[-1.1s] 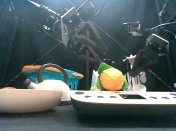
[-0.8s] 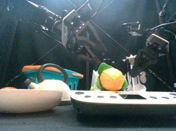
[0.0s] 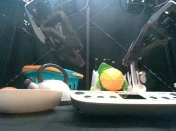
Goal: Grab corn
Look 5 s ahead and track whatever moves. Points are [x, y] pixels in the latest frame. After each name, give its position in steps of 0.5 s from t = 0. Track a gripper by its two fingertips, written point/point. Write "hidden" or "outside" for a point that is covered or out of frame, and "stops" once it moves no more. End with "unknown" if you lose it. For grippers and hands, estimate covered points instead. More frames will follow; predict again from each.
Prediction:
toy corn with green husk: [112, 78] [112, 78] [112, 78] [106, 78] [101, 78] [95, 78] [96, 78] [92, 78] [86, 78] [79, 78] [79, 78]
left gripper: [81, 49]/[83, 65] [71, 59]/[75, 72] [62, 54]/[65, 67] [60, 54]/[63, 67] [58, 54]/[61, 67] [56, 54]/[59, 67] [56, 54]/[59, 67] [56, 54]/[59, 67] [56, 54]/[59, 67] [56, 54]/[59, 67] [55, 55]/[58, 68]
right gripper: [126, 65]/[123, 64] [127, 49]/[115, 55] [123, 45]/[107, 50] [118, 57]/[102, 57] [114, 69]/[96, 65] [110, 80]/[91, 73] [109, 79]/[92, 72] [104, 79]/[89, 73] [100, 79]/[89, 73] [100, 72]/[94, 70] [101, 63]/[92, 64]

